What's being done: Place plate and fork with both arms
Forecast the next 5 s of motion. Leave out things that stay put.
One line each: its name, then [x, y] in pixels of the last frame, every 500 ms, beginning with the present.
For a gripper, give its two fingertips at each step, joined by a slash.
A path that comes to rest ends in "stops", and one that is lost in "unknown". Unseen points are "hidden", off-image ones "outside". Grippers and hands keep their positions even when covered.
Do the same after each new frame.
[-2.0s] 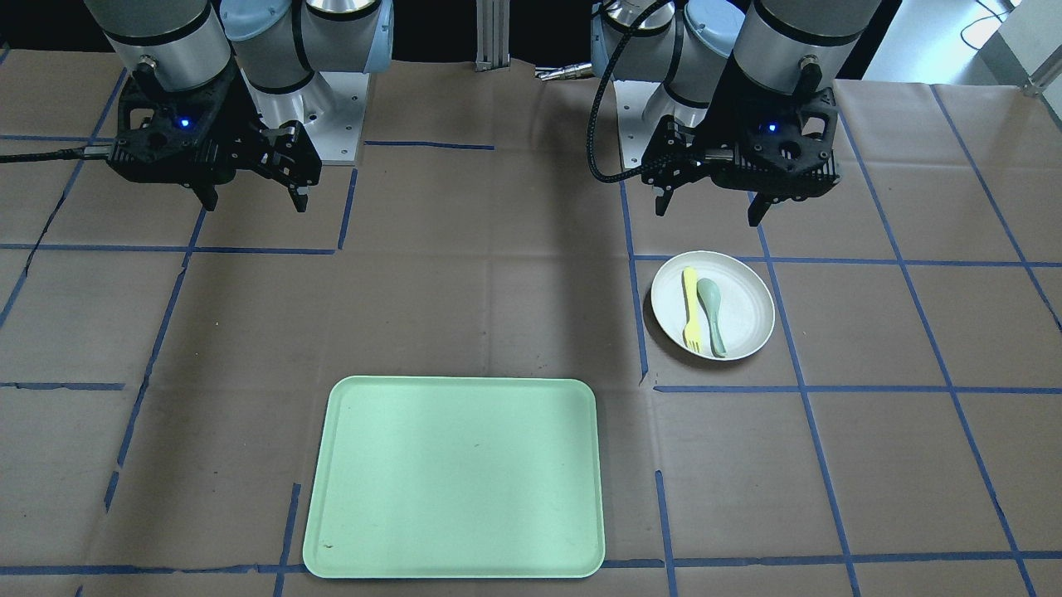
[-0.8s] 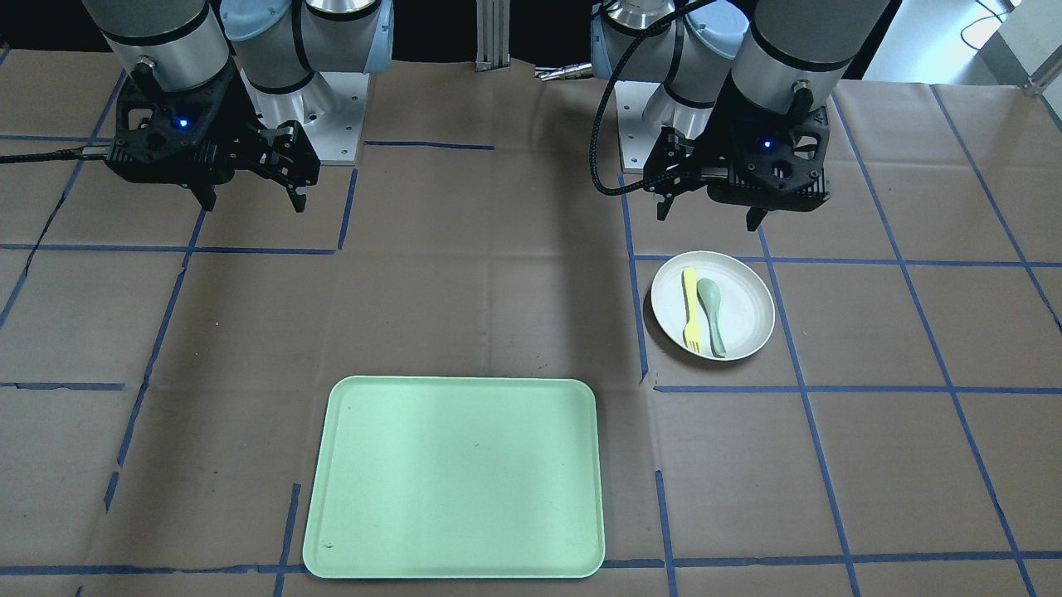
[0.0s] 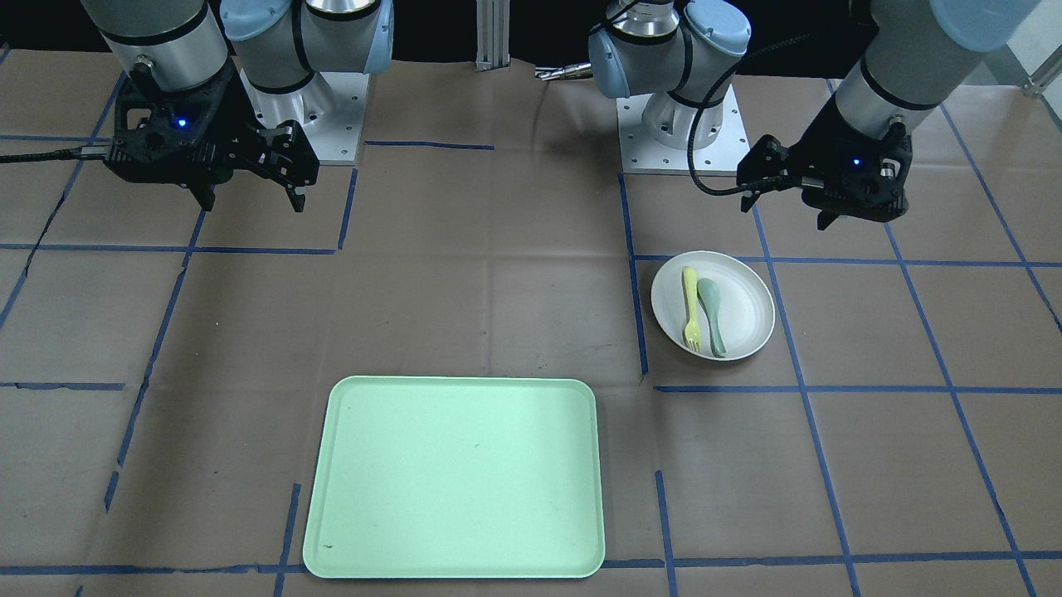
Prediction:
white round plate: [712, 305] [712, 305] [712, 305] [712, 305] [712, 305] [712, 305] [712, 305] [712, 305] [686, 326] [659, 348] [582, 411]
yellow plastic fork: [690, 308] [690, 308] [690, 308] [690, 308] [690, 308] [690, 308] [690, 308] [690, 308] [665, 332] [639, 356] [563, 419]
grey-green spoon: [712, 313] [712, 313] [712, 313] [712, 313] [712, 313] [712, 313] [712, 313] [712, 313] [687, 334] [661, 356] [586, 418]
robot's left gripper: [814, 224]/[745, 208] [820, 255]/[762, 242] [796, 298]/[744, 284] [787, 317]/[739, 304] [773, 321]/[739, 311] [772, 322]/[742, 313] [776, 321]/[749, 313] [768, 320]/[759, 317] [766, 323]/[764, 322] [720, 348]/[718, 347] [624, 400]/[622, 400]

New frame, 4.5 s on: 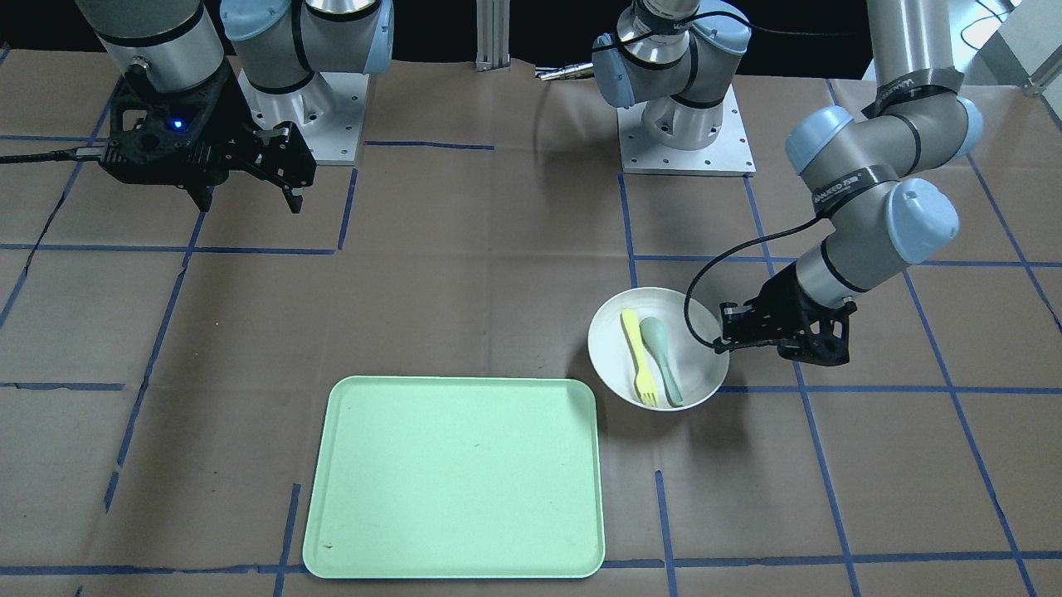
white round plate: [659, 348] [581, 412] [503, 476] [479, 495] [474, 498] stops
yellow plastic fork: [639, 357] [562, 420] [484, 483] [461, 502] [455, 507] [450, 511] stops
grey-green spoon: [660, 357] [585, 419] [509, 482] [486, 500] [482, 504] stops
robot's left gripper: [719, 348]/[717, 348] [623, 401]/[621, 401] [562, 472]/[560, 472] [540, 496]/[537, 496] [547, 486]/[527, 485] [598, 425]/[536, 423] [653, 267]/[580, 264] [689, 170]/[615, 168] [703, 164]/[631, 166] [709, 171]/[637, 173] [724, 176]/[652, 175]
robot's right gripper: [296, 210]/[213, 207] [296, 209]/[213, 207] [296, 209]/[213, 207] [296, 209]/[213, 207] [296, 209]/[214, 207] [296, 209]/[214, 207] [297, 209]/[214, 208] [300, 212]/[217, 211] [309, 263]/[223, 261] [394, 365]/[308, 365] [475, 432]/[397, 432]

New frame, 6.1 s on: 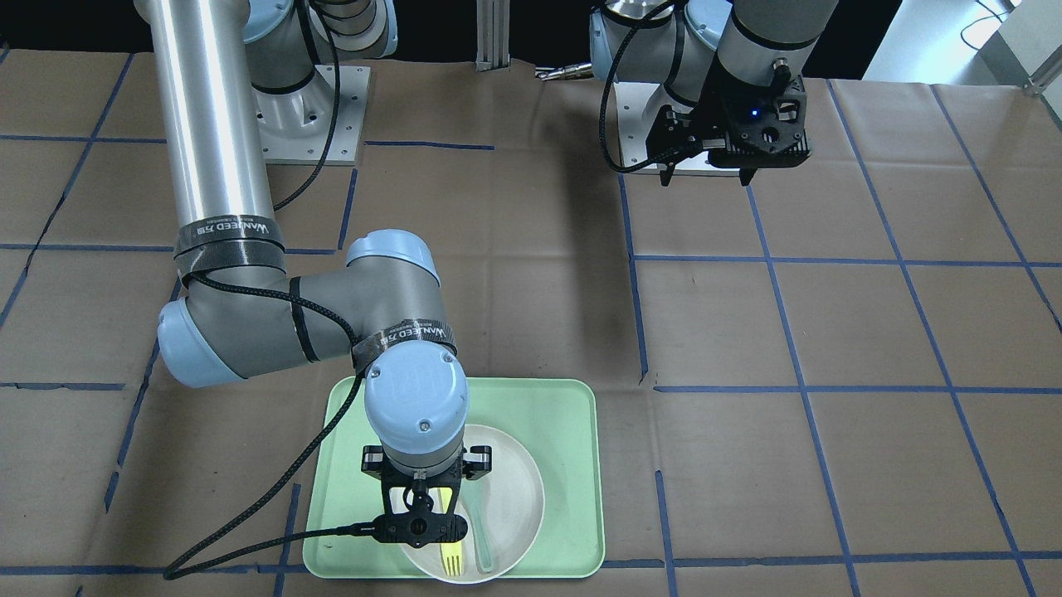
yellow plastic fork: [448, 512] [448, 512] [448, 512] [448, 512] [448, 512] [447, 512] [445, 512] [424, 508] [399, 502] [374, 497] [352, 497]
robot's left gripper: [739, 181]/[667, 181] [742, 190]/[669, 188] [724, 210]/[653, 204] [715, 203]/[644, 194] [717, 199]/[646, 192] [717, 199]/[646, 191] [719, 192]/[647, 184] [723, 185]/[651, 178] [724, 187]/[652, 181] [732, 191]/[662, 186] [733, 192]/[663, 188]
robot's right gripper: [451, 477]/[410, 476] [452, 480]/[417, 480] [456, 490]/[421, 490] [459, 495]/[425, 495] [461, 497]/[431, 497] [454, 497]/[438, 497] [452, 499]/[439, 499] [455, 494]/[442, 494] [448, 474]/[435, 474] [387, 465]/[374, 464] [359, 478]/[347, 477]

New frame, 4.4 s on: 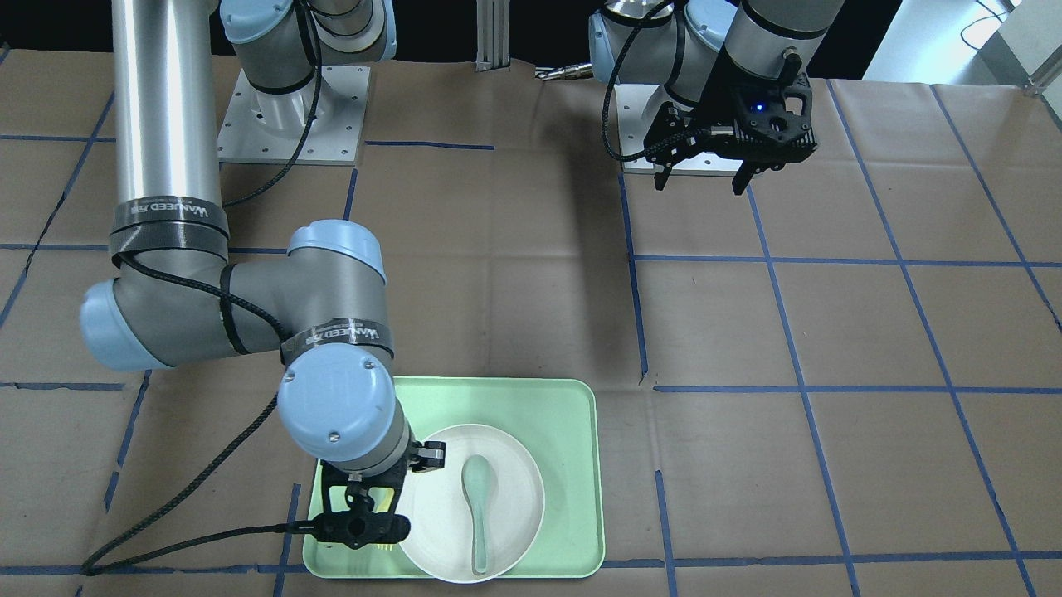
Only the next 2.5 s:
yellow plastic fork: [380, 497] [358, 497] [347, 502] stops
robot's right gripper: [407, 467]/[393, 467] [360, 470]/[346, 469] [362, 489]/[348, 488] [372, 485]/[315, 482] [330, 404]/[250, 406] [285, 281]/[201, 282]

